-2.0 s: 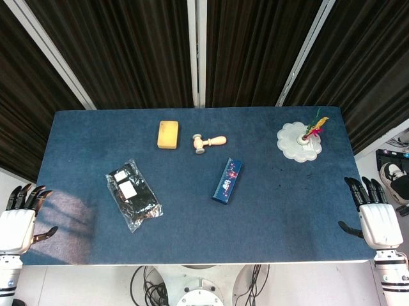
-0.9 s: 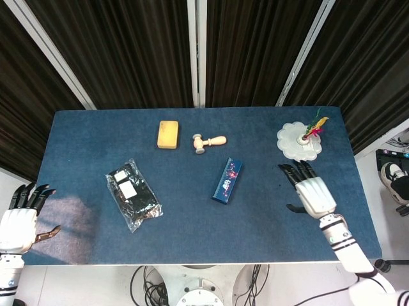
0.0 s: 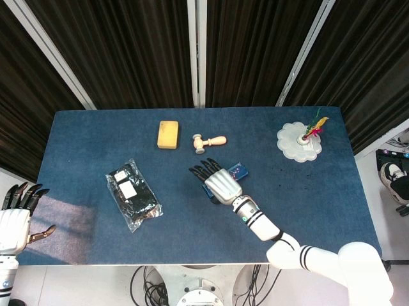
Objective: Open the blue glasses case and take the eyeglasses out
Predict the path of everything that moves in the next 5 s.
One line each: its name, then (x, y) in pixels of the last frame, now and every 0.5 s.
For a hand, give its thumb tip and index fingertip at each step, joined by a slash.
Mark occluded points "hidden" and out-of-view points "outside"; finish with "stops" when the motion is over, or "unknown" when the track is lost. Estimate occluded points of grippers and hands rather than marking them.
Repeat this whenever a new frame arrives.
blue glasses case: (226, 180) (226, 180) (226, 180) (226, 180) (226, 180) (228, 182) (232, 183) (234, 179) (238, 178) (251, 175) (256, 173)
thin-framed eyeglasses: hidden hidden hidden hidden hidden hidden (231, 189) (234, 189) (240, 187) (255, 183) (261, 181)
left robot hand: (56, 226)/(49, 189) (59, 224)/(54, 188) (61, 224)/(56, 187) (60, 223)/(55, 187) (60, 224)/(55, 187) (60, 223)/(55, 187) (61, 223)/(55, 187) (61, 223)/(55, 187) (61, 224)/(55, 188) (62, 224)/(57, 188) (65, 222)/(60, 186)
right robot hand: (212, 200)/(189, 168) (224, 191)/(206, 165) (228, 191)/(212, 169) (229, 188)/(212, 168) (230, 187)/(215, 168) (231, 182)/(220, 170) (229, 177)/(218, 163) (224, 181)/(207, 161) (223, 196)/(205, 179) (249, 197)/(232, 178) (285, 186)/(273, 164)

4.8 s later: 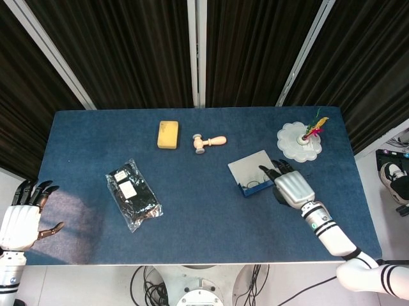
blue glasses case: (256, 173) (256, 173) (237, 179) (205, 203) (206, 202) (209, 193) (212, 184) (214, 182) (216, 183) (217, 183) (220, 192)
thin-framed eyeglasses: (261, 181) (261, 181) (245, 185) (215, 203) (216, 202) (217, 188) (218, 175) (218, 173) (218, 172) (217, 173) (216, 184)
right robot hand: (273, 189)/(259, 166) (302, 181)/(294, 160) (265, 180)/(253, 157) (215, 193)/(197, 171) (210, 218)/(186, 190) (222, 211)/(199, 177) (232, 197)/(213, 161) (235, 190)/(220, 153) (233, 183)/(221, 152) (221, 179)/(208, 155) (216, 183)/(201, 161)

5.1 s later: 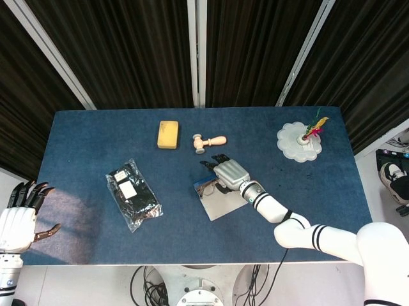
blue glasses case: (221, 194) (221, 194) (221, 194) (221, 194) (222, 189) (223, 182) stops
thin-framed eyeglasses: (216, 186) (216, 186) (216, 186) (216, 186) (217, 182) (219, 177) (225, 194) (225, 194) (225, 194) (225, 194) (226, 198)
right robot hand: (215, 184)/(200, 162) (217, 183)/(206, 167) (217, 181)/(209, 169) (217, 179)/(210, 170) (217, 175)/(212, 166) (221, 170)/(216, 160) (221, 170)/(217, 162) (226, 184)/(220, 173) (228, 192)/(221, 182) (225, 194)/(222, 188) (226, 196)/(223, 192)

